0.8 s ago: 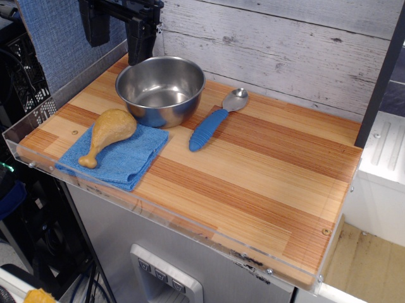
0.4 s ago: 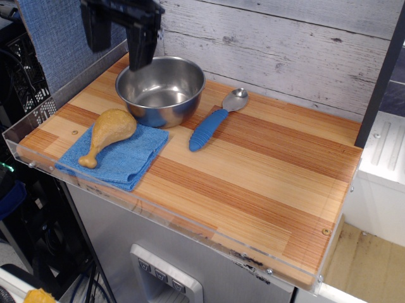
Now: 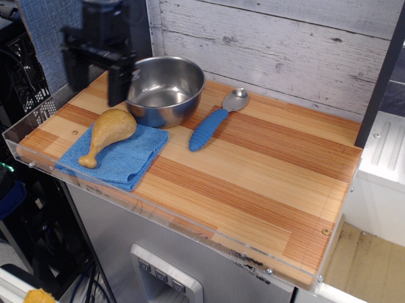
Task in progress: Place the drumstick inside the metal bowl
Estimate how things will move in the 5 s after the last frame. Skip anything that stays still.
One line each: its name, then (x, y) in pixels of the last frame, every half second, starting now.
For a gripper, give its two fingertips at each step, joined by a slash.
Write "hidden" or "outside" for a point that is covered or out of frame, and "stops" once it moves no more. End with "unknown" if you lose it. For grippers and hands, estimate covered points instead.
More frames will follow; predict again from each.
tan toy chicken drumstick: (109, 133) (109, 133) (109, 133) (109, 133) (108, 131) (105, 126) (109, 102) (114, 57) (157, 56) (178, 71) (178, 84)
metal bowl: (161, 92) (161, 92) (161, 92) (161, 92) (161, 92) (161, 92) (171, 88) (177, 86) stops
black robot gripper: (78, 88)/(116, 104) (70, 95)/(109, 111) (61, 103)/(101, 117) (65, 118)/(104, 132) (73, 134)/(110, 148) (78, 141)/(102, 151) (77, 121)/(94, 126) (80, 76)/(93, 80) (127, 73)/(139, 77) (150, 81)/(163, 86) (144, 79)/(166, 86)

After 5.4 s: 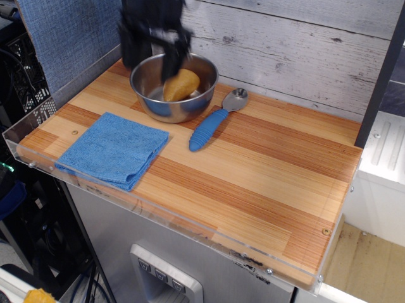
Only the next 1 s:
black robot gripper: (130, 66)/(169, 80) (101, 43)/(142, 60) (97, 43)/(139, 59)

